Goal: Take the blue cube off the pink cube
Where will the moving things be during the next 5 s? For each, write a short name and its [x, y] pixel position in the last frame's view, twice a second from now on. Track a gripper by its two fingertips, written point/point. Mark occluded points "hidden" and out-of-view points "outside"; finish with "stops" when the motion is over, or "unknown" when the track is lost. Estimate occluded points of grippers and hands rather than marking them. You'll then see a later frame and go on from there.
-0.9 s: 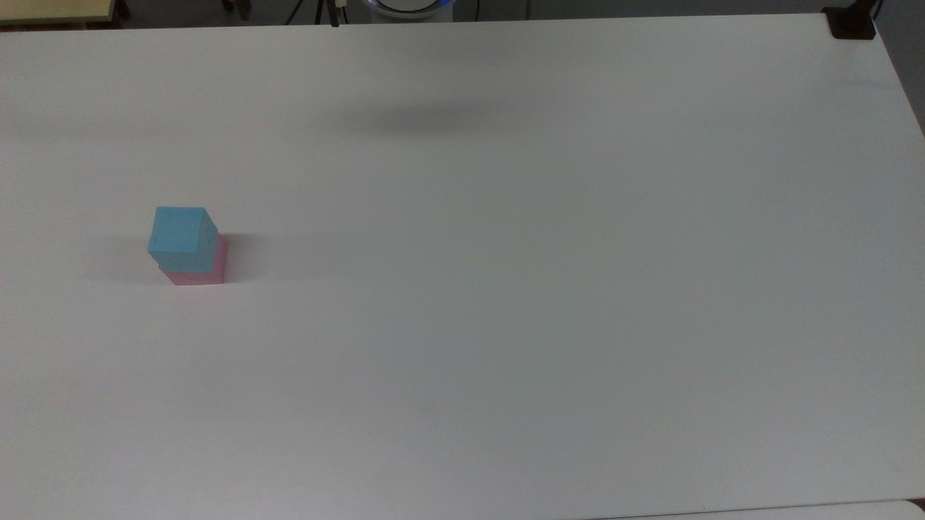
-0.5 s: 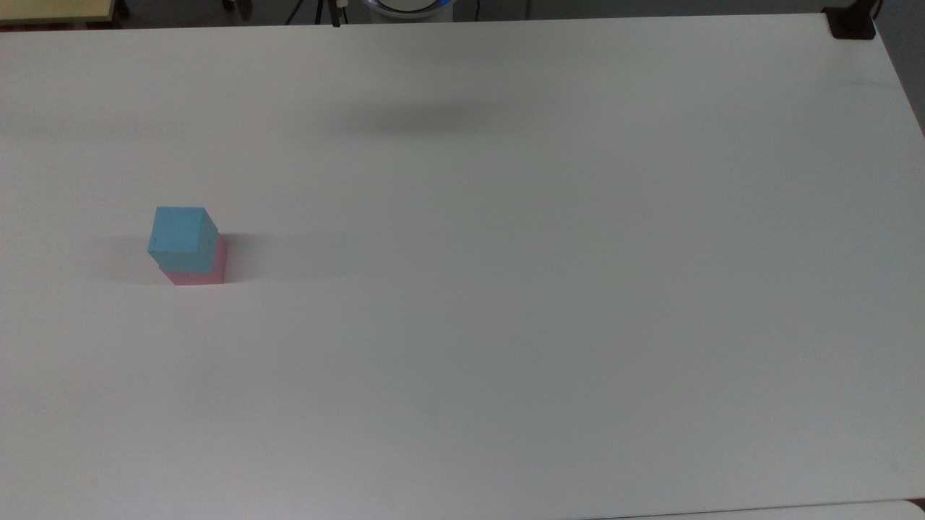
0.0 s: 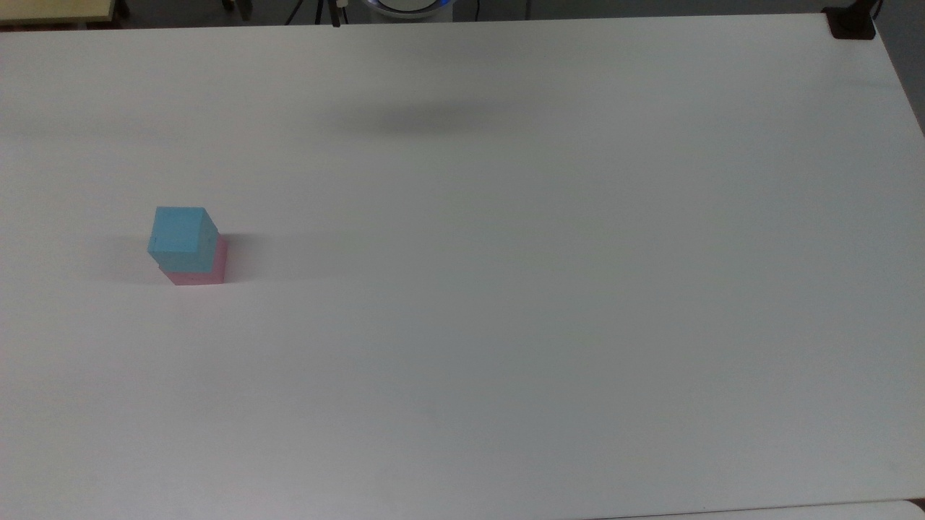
blue cube: [184, 240] [184, 240] [184, 240] [184, 240] [184, 240] [184, 240] [177, 240] [185, 205] [245, 166] [309, 166] [327, 198]
black two-finger gripper: [244, 19]/[335, 26] [244, 19]/[335, 26] [215, 63]/[306, 65] [146, 122]/[238, 124] [130, 191]/[214, 202] [125, 212]/[204, 227] [141, 227]/[202, 241] [158, 196]/[212, 209] [218, 160]/[269, 167] [284, 163]/[331, 165] [298, 194]/[349, 196]

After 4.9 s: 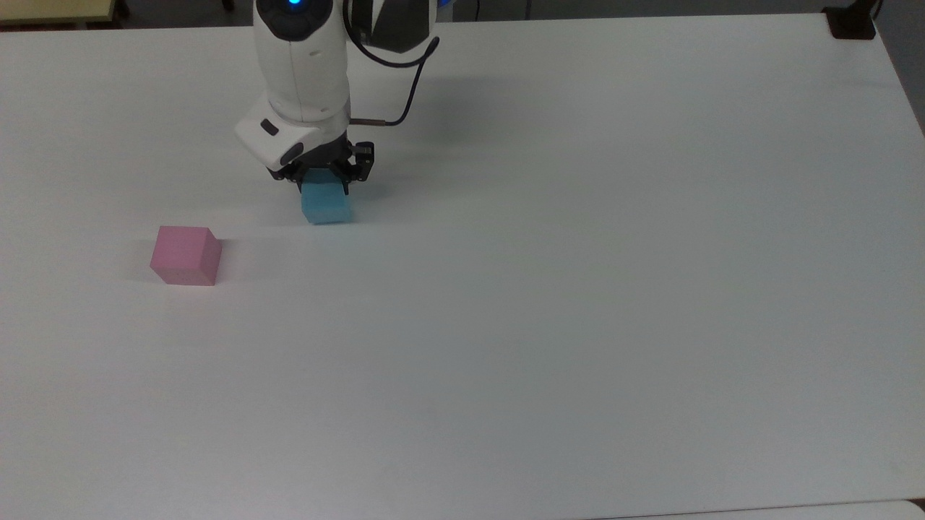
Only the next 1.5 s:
black two-finger gripper: [302, 194]/[347, 195] [287, 194]/[354, 199] [255, 108]/[333, 119] [227, 29]/[314, 46]

